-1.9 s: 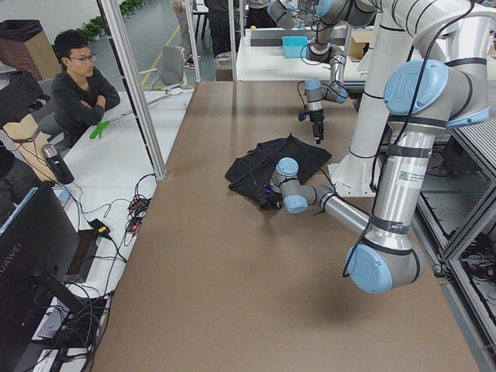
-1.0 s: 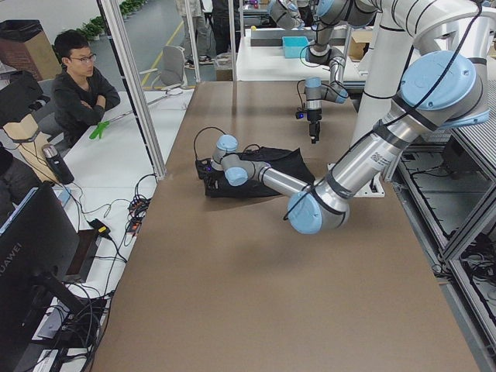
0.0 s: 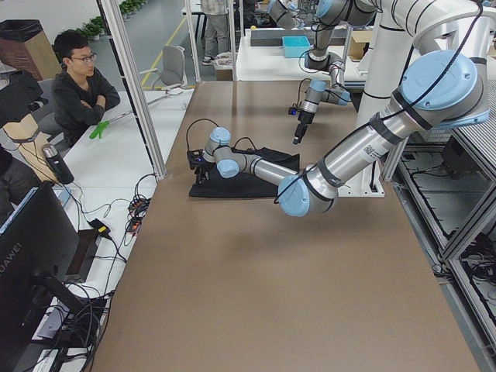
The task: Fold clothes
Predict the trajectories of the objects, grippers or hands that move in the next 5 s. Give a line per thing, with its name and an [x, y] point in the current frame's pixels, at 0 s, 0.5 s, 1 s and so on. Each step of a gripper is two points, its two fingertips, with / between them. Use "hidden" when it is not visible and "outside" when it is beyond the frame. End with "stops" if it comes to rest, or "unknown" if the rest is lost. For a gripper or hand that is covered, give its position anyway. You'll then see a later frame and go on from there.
black T-shirt: [247, 174] [247, 174] [247, 174] [247, 174] [249, 174] [250, 173] [252, 172] [259, 171] [264, 170] stops
left gripper: [198, 184]/[198, 181] [206, 193]/[203, 190] [213, 201]/[209, 198] [219, 208]/[214, 206] [220, 207]/[214, 206] [220, 207]/[215, 206] [221, 207]/[215, 205] [221, 207]/[215, 205] [221, 207]/[216, 205] [224, 207]/[219, 206] [227, 208]/[222, 206]
right gripper: [294, 143]/[298, 144] [293, 147]/[298, 148] [292, 151]/[297, 152] [291, 155]/[296, 156] [292, 153]/[297, 154] [293, 152]/[297, 152] [294, 150]/[298, 150] [297, 150]/[301, 150] [299, 151]/[303, 151] [296, 152]/[300, 152] [293, 154]/[298, 154]

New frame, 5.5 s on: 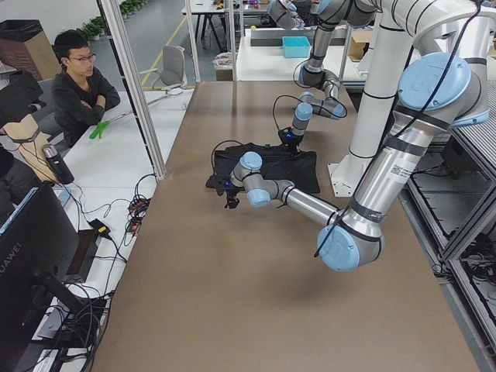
black T-shirt: [264, 170] [264, 170] [264, 170] [264, 170] [265, 169] [268, 167] [271, 166] stops
right gripper: [291, 155]/[295, 156] [292, 156]/[296, 156] [293, 157]/[298, 157] [293, 157]/[298, 157] [293, 156]/[298, 156] [296, 150]/[300, 150] [298, 146]/[302, 146] [297, 146]/[301, 146] [291, 147]/[295, 147] [275, 147]/[279, 147] [266, 145]/[270, 145]

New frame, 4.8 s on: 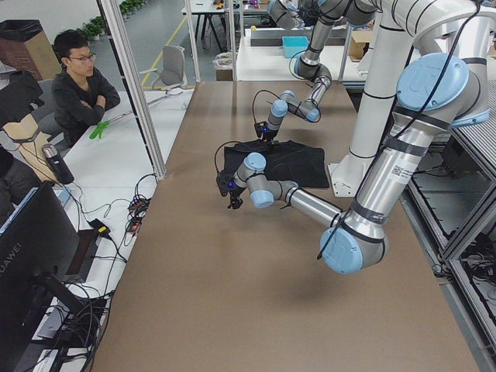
left gripper: [233, 209]/[228, 208] [235, 206]/[229, 204] [237, 201]/[231, 199] [239, 196]/[232, 194] [240, 192]/[234, 189] [243, 189]/[237, 187] [247, 187]/[241, 184] [250, 186]/[245, 184] [253, 185]/[248, 183] [277, 187]/[272, 184] [303, 189]/[299, 186]
right gripper: [266, 147]/[270, 147] [266, 140]/[270, 139] [278, 141]/[282, 141] [291, 145]/[295, 145] [305, 149]/[309, 150] [308, 150]/[313, 152] [312, 150]/[316, 153] [312, 148]/[317, 150] stops

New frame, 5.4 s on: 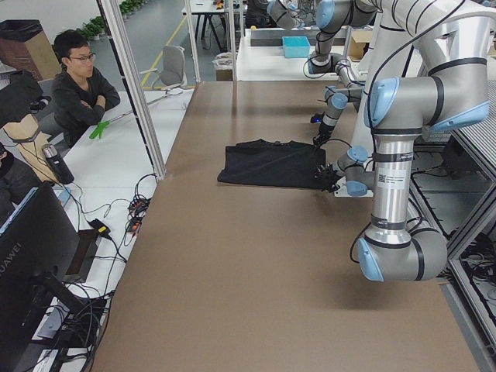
black T-shirt: [274, 164] [274, 164] [274, 164] [274, 164] [272, 164] [266, 163] [259, 164] [252, 166] stops
left gripper: [323, 191]/[319, 187] [324, 188]/[321, 185] [325, 186]/[323, 184] [325, 183]/[323, 181] [317, 176]/[316, 175] [297, 167]/[296, 166] [271, 163]/[269, 161] [246, 165]/[243, 163] [222, 173]/[218, 170] [218, 190]/[214, 188] [216, 210]/[212, 208]
right gripper: [314, 146]/[318, 149] [314, 146]/[317, 148] [315, 146]/[317, 148] [315, 145]/[317, 146] [309, 139]/[312, 140] [295, 130]/[298, 131] [275, 131]/[277, 132] [253, 133]/[256, 134] [230, 135]/[234, 136] [229, 133]/[232, 134] [231, 130]/[234, 131]

